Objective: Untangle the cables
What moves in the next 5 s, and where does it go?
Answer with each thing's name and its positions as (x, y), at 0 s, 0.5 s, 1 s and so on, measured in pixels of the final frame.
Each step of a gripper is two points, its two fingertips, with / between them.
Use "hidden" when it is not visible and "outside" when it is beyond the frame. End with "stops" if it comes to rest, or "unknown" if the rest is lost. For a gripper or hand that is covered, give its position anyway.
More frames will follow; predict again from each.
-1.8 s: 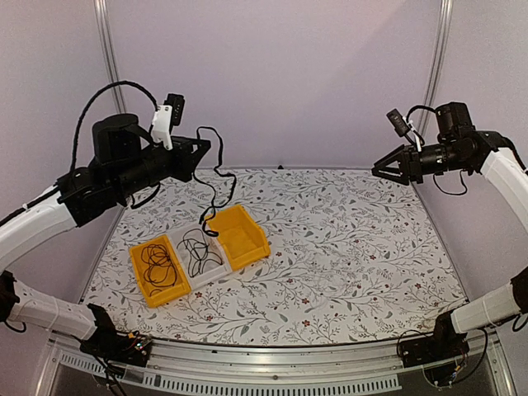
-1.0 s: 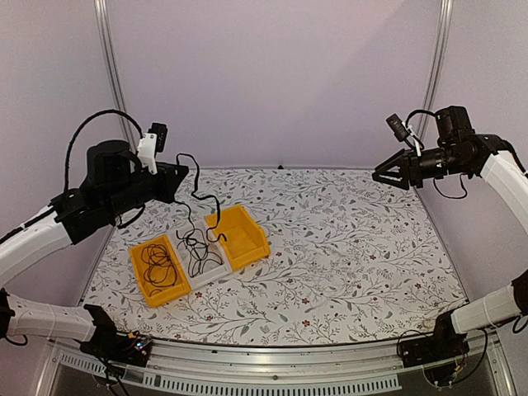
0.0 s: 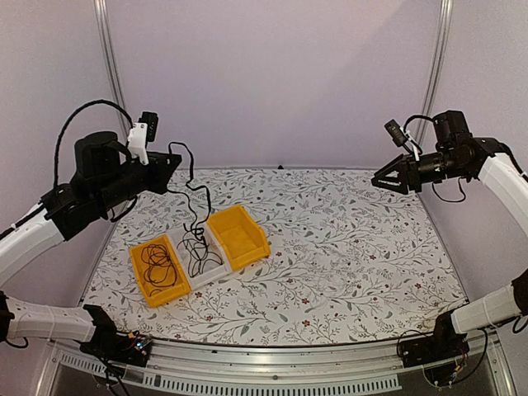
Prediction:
black cable: (193, 199) (192, 221) (198, 232) (197, 239) (197, 244) (199, 245) (200, 246) stops
robot's left gripper: (178, 158)/(179, 158) (180, 189)/(181, 189) (185, 212)/(186, 212) (175, 221)/(175, 221) (191, 234)/(192, 234) (203, 235)/(203, 235) (192, 241)/(192, 241) (198, 247)/(200, 247) (182, 231)/(203, 229) (193, 195)/(217, 193) (232, 182)/(256, 186)
robot's right gripper: (372, 182)/(376, 177) (372, 188)/(375, 182) (373, 191)/(377, 185) (374, 194)/(378, 188) (374, 198)/(377, 191) (374, 199)/(378, 192) (373, 200)/(376, 193) (372, 201)/(375, 194) (381, 218)/(387, 211) (384, 248)/(391, 242) (352, 235)/(359, 228)

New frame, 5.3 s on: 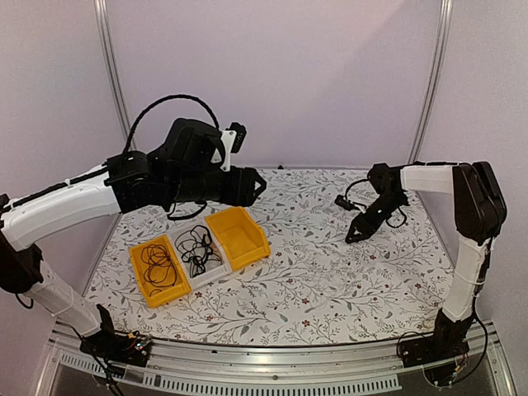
thin white cable: (337, 259) (342, 220) (356, 179) (368, 146) (375, 120) (331, 126) (277, 136) (255, 162) (240, 204) (233, 229) (236, 232)
robot's left gripper: (241, 182)/(265, 186) (271, 191)/(294, 198) (329, 182)/(349, 192) (346, 239)/(348, 240) (318, 250)/(329, 256) (256, 190)/(280, 192) (175, 171)/(196, 163) (188, 151)/(204, 146) (183, 163)/(195, 156) (191, 164)/(201, 158) (209, 137)/(220, 132)
robot's right gripper: (348, 241)/(351, 237) (351, 197)/(351, 197) (365, 148)/(365, 148) (386, 80)/(386, 80) (388, 50)/(388, 50) (361, 66)/(361, 65) (297, 71)/(297, 71) (268, 104)/(268, 104) (244, 175)/(244, 175) (238, 207)/(239, 206) (245, 213)/(250, 206)

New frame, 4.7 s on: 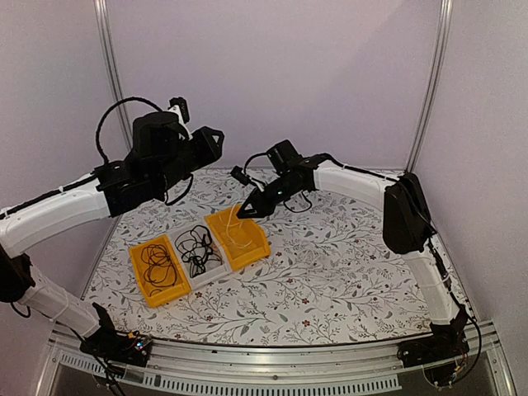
robot's left gripper: (210, 140)/(221, 134) (208, 146)/(219, 140) (215, 150)/(224, 145) (216, 149)/(223, 143) (207, 147)/(226, 132) (120, 120)/(137, 86) (125, 147)/(146, 117) (127, 149)/(147, 120) (128, 156)/(147, 128) (128, 159)/(146, 133) (171, 158)/(195, 147)
robot's right gripper: (240, 216)/(242, 212) (256, 193)/(261, 184) (239, 194)/(241, 180) (231, 204)/(236, 194) (234, 196)/(234, 196) (244, 207)/(244, 207) (242, 211)/(242, 211) (234, 189)/(234, 189) (237, 217)/(237, 216) (240, 222)/(246, 213) (281, 201)/(286, 190)

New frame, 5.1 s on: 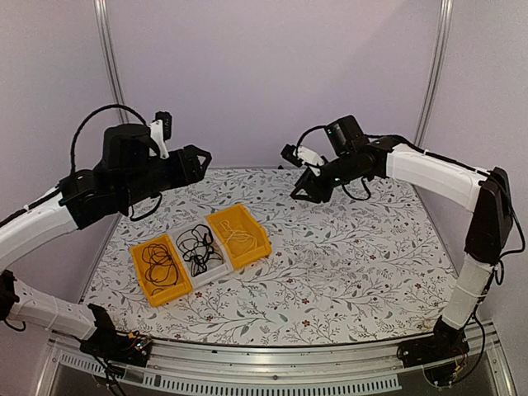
thin white cable: (322, 279) (322, 279) (322, 279) (320, 252) (326, 204) (314, 175) (283, 170) (258, 193) (243, 216) (237, 232) (237, 233)
robot's left gripper: (187, 164)/(211, 157) (242, 220)/(266, 223) (233, 215)/(257, 214) (236, 205)/(263, 206) (307, 181)/(328, 190) (301, 209)/(315, 213) (215, 203)/(233, 202) (130, 202)/(143, 191) (125, 201)/(142, 191) (128, 199)/(146, 190) (128, 196)/(147, 186)
robot's right gripper: (294, 196)/(299, 187) (337, 261)/(338, 248) (332, 284)/(329, 271) (320, 234)/(320, 234) (330, 163)/(330, 162) (333, 127)/(333, 127) (292, 131)/(292, 130) (262, 161)/(262, 160) (240, 192)/(240, 191) (239, 225)/(239, 225) (238, 237)/(239, 231)

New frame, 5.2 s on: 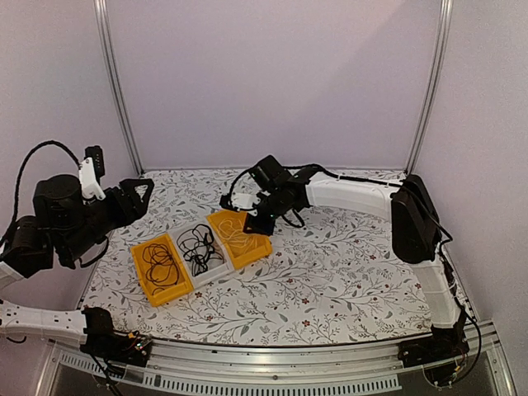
thick white cable: (318, 272) (318, 272) (318, 272) (318, 272) (318, 272) (318, 272) (319, 251) (322, 217) (323, 172) (323, 118) (297, 112)
robot's left gripper: (133, 193)/(155, 184) (172, 189)/(203, 189) (203, 198)/(230, 199) (205, 197)/(232, 196) (202, 198)/(228, 196) (203, 198)/(229, 195) (225, 196)/(252, 199) (308, 175)/(327, 184) (304, 228)/(321, 236) (277, 241)/(296, 248) (217, 221)/(238, 222)
robot's right gripper: (246, 231)/(248, 222) (291, 215)/(295, 205) (327, 257)/(327, 246) (322, 256)/(322, 245) (324, 258)/(322, 246) (320, 261)/(319, 255) (315, 214)/(315, 214) (321, 160)/(321, 160) (331, 100)/(331, 100) (347, 11)/(347, 11) (317, 14)/(317, 13)

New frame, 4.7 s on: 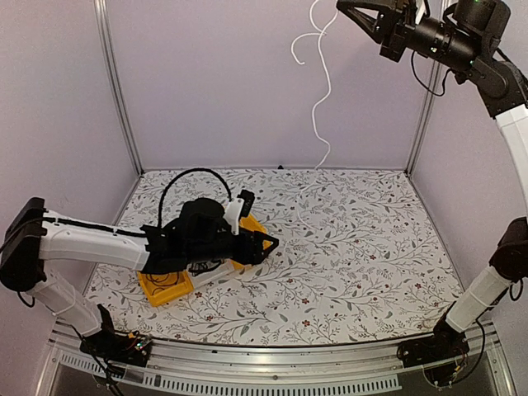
thick white cable: (314, 106) (281, 117) (255, 132) (237, 154) (236, 203) (238, 218) (234, 218) (237, 224) (238, 230) stops
robot's left gripper: (257, 236)/(277, 242) (183, 216)/(204, 212) (152, 225)/(171, 217) (153, 231)/(173, 224) (147, 232)/(166, 224) (147, 233)/(166, 225) (145, 234)/(164, 226) (146, 236)/(166, 228) (147, 236)/(166, 228) (149, 237)/(171, 230) (150, 227)/(179, 223)
robot's right gripper: (339, 4)/(339, 4) (296, 25)/(296, 25) (262, 34)/(262, 34) (244, 60)/(244, 60) (244, 171)/(244, 170) (243, 176)/(243, 176) (216, 173)/(216, 173) (239, 186)/(239, 186) (243, 211)/(243, 211) (241, 226)/(243, 221) (271, 191)/(277, 175)

